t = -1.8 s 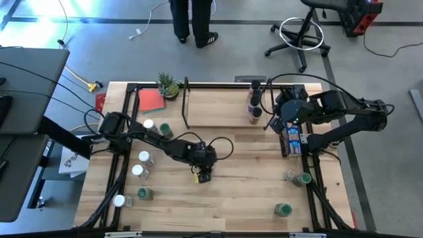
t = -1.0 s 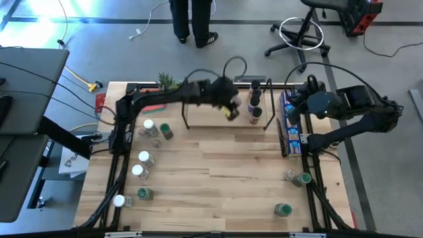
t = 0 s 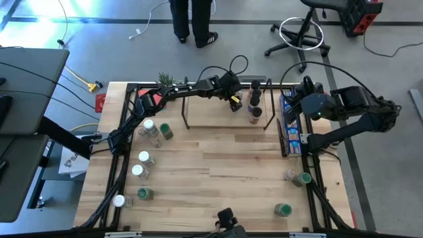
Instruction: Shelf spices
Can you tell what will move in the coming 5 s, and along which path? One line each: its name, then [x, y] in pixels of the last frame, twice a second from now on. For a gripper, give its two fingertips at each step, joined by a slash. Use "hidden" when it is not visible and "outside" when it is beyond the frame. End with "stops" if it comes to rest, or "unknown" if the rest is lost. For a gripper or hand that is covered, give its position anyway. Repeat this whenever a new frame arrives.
small clear spice jar: [290, 175] [290, 175] [290, 175] hidden hidden hidden hidden hidden hidden hidden [224, 154]
robot's left gripper: [236, 93]/[240, 100] [234, 91]/[238, 98] [232, 92]/[236, 98] [227, 88]/[231, 95] [225, 92]/[230, 101] [228, 114]/[232, 124] [227, 115]/[232, 125] [228, 114]/[232, 124] [228, 116]/[232, 126] [221, 125]/[225, 135] [195, 121]/[200, 130]
robot's right gripper: [284, 99]/[285, 98] [284, 99]/[285, 98] [284, 99]/[285, 98] [284, 114]/[286, 111] [283, 168]/[286, 158] [290, 175]/[296, 165] [291, 180]/[296, 171] [285, 178]/[288, 173] [256, 169]/[259, 164] [232, 161]/[235, 152] [244, 149]/[247, 138]

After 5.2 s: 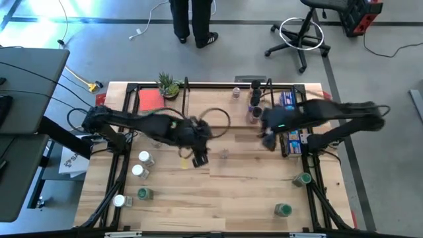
small clear spice jar: [224, 154] [224, 154] [224, 154] hidden hidden [235, 102] stops
robot's left gripper: [208, 138]/[211, 148] [216, 149]/[218, 159] [221, 147]/[225, 159] [225, 149]/[228, 156] [237, 113]/[240, 119] [233, 102]/[237, 107] [235, 97]/[239, 103] [235, 105]/[237, 109] [237, 108]/[237, 108] [238, 102]/[238, 102] [244, 114]/[244, 114]
robot's right gripper: [257, 136]/[261, 126] [275, 119]/[281, 111] [272, 120]/[278, 112] [271, 118]/[278, 111] [271, 116]/[278, 109] [269, 114]/[277, 107] [268, 114]/[276, 107] [269, 113]/[276, 107] [269, 113]/[277, 106] [269, 113]/[277, 106] [277, 154]/[279, 145]

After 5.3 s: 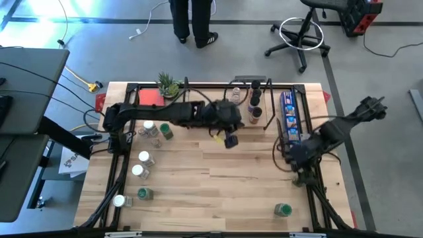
robot's left gripper: [244, 125]/[244, 125] [206, 145]/[206, 145] [161, 149]/[168, 153] [149, 142]/[158, 147] [149, 138]/[158, 142] [153, 139]/[161, 143] [157, 142]/[159, 144] [153, 141]/[157, 144] [150, 147]/[159, 153] stops
robot's right gripper: [297, 183]/[294, 173] [275, 181]/[274, 170] [257, 151]/[261, 141] [254, 145]/[258, 135] stops

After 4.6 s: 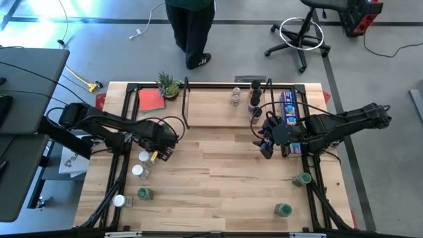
robot's left gripper: [150, 148]/[159, 154] [153, 148]/[159, 153] [160, 149]/[164, 154] [211, 124]/[215, 130] [228, 112]/[233, 118] [232, 106]/[237, 112] [231, 102]/[237, 108] [228, 102]/[233, 108] [228, 104]/[231, 109] [228, 108]/[230, 113] [229, 104]/[232, 109]
robot's right gripper: [253, 143]/[258, 133] [253, 142]/[257, 133] [253, 142]/[257, 132] [259, 131]/[265, 122] [269, 112]/[276, 104] stops

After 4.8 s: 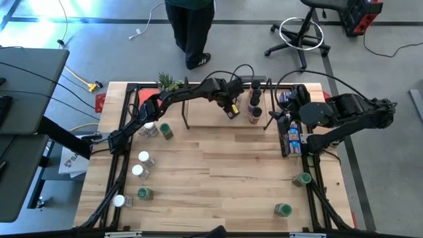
robot's left gripper: [226, 103]/[229, 107] [232, 106]/[234, 110] [227, 106]/[229, 111] [215, 98]/[218, 102] [200, 116]/[202, 117] [156, 129]/[161, 130] [140, 132]/[147, 137] [135, 132]/[141, 138] [138, 127]/[145, 135] [141, 123]/[147, 132] [141, 120]/[148, 129]
robot's right gripper: [269, 113]/[277, 104] [269, 113]/[277, 104] [269, 113]/[277, 104] [270, 110]/[278, 102] [269, 109]/[277, 99] [268, 104]/[276, 95] stops

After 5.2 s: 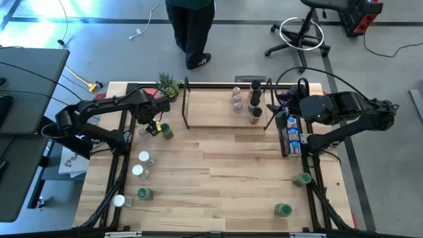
robot's left gripper: [141, 119]/[149, 127] [136, 126]/[145, 133] [138, 128]/[146, 135] [141, 131]/[148, 136] [142, 130]/[148, 134] [158, 122]/[161, 123] [151, 133]/[156, 136] [151, 137]/[161, 141] [152, 132]/[162, 137] [155, 135]/[164, 140] [166, 148]/[175, 152]

